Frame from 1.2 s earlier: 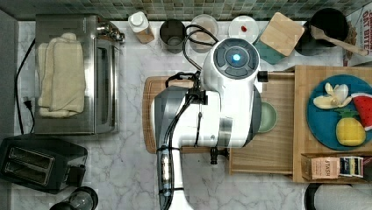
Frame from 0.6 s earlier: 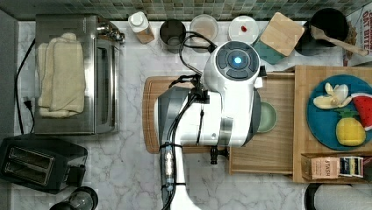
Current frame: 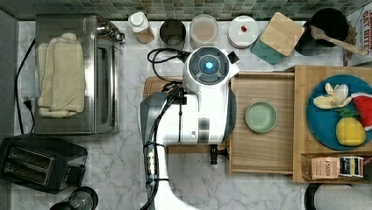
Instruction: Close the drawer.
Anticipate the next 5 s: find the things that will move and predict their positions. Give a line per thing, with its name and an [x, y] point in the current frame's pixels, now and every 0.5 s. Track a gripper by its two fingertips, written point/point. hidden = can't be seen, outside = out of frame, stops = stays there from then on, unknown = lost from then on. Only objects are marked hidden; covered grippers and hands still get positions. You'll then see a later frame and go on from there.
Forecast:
wooden drawer with black handle: [262, 122] [262, 122] [262, 122] [262, 122] [262, 122] [266, 122] [275, 122] [294, 122] [317, 122] [323, 122] [324, 122]
small green bowl: [261, 117] [261, 117] [261, 117] [261, 117] [261, 117] [264, 117] [273, 117] [292, 118] hidden hidden hidden
robot gripper: [199, 94]/[201, 98] [183, 101]/[186, 105] [180, 113]/[183, 116] [194, 116]/[197, 119] [201, 116]/[204, 120] [211, 116]/[214, 120] [225, 117]/[228, 120] [245, 119]/[248, 123] [269, 124]/[272, 128] [273, 123]/[276, 127] [273, 122]/[276, 125]

